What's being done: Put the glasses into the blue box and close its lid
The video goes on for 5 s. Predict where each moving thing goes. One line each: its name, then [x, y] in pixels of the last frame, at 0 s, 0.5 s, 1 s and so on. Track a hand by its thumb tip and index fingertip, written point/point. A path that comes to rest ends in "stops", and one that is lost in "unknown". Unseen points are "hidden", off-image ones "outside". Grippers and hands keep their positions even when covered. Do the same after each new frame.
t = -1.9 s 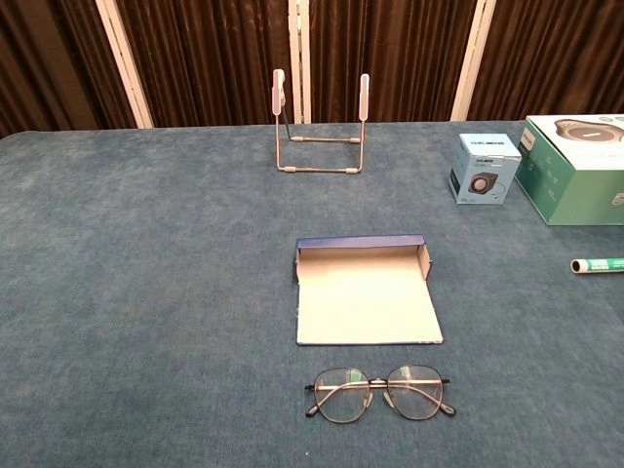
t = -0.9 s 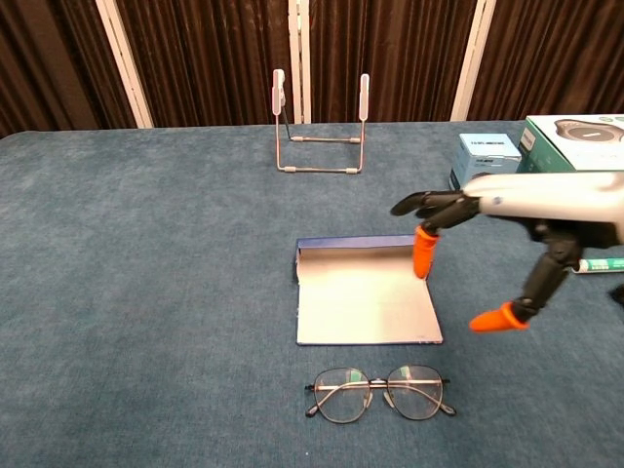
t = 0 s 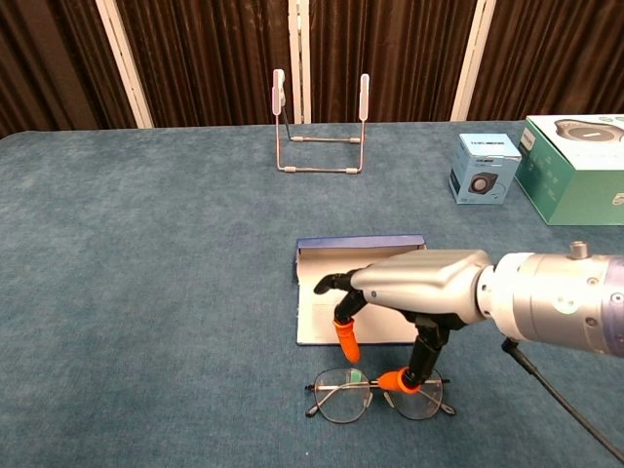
thin-framed glasses: [379, 394] [379, 395] [380, 399] [378, 389] [368, 335] [360, 275] [356, 268] [354, 271] [354, 271] [355, 267] [358, 261]
five-fingered robot hand: [379, 381]/[354, 360] [393, 397]/[368, 374] [394, 413]/[374, 391] [388, 401]/[381, 387] [371, 341]/[371, 335] [358, 280]/[359, 276] [357, 268]/[353, 261] [360, 269]/[339, 238] [359, 277]/[318, 199] [357, 266]/[323, 191] [356, 261]/[320, 184]

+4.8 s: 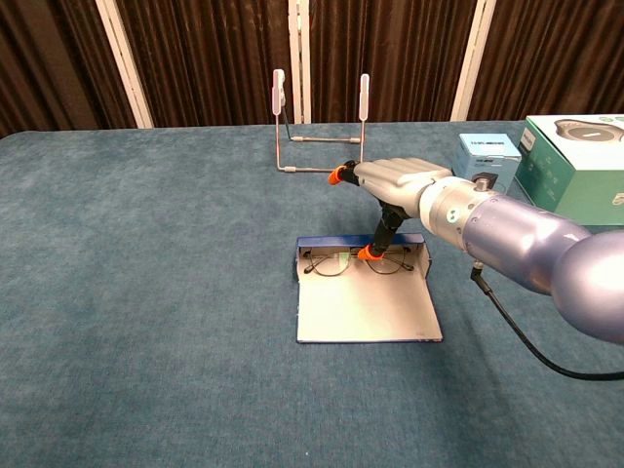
thin-framed glasses: [358, 261] [358, 261] [358, 261] [358, 261] [357, 261] [355, 258] [349, 258] [355, 280] [376, 315] hidden hidden
blue glasses box with patterned lid: [367, 289] [367, 289] [367, 289] [367, 289] [366, 288] [364, 282] [357, 267] [358, 285] [382, 320] [367, 331] [352, 329]
five-fingered robot hand: [359, 255]/[331, 182] [352, 270]/[305, 187] [384, 320]/[325, 251] [393, 346]/[331, 284] [389, 346]/[334, 292] [385, 335]/[346, 301] [375, 300]/[352, 285] [380, 290]/[370, 281] [411, 311]/[397, 303] [387, 315]/[370, 306] [364, 306]/[333, 280]

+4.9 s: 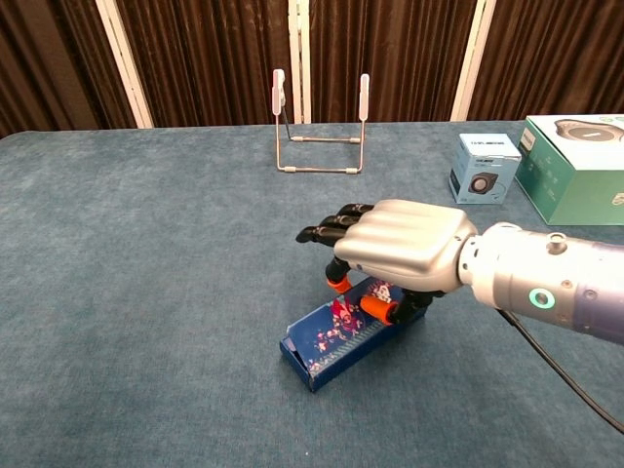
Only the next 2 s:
five-fingered robot hand: [363, 302]/[347, 293] [368, 319]/[275, 226] [386, 325]/[288, 229] [388, 367]/[290, 286] [377, 355]/[328, 315]

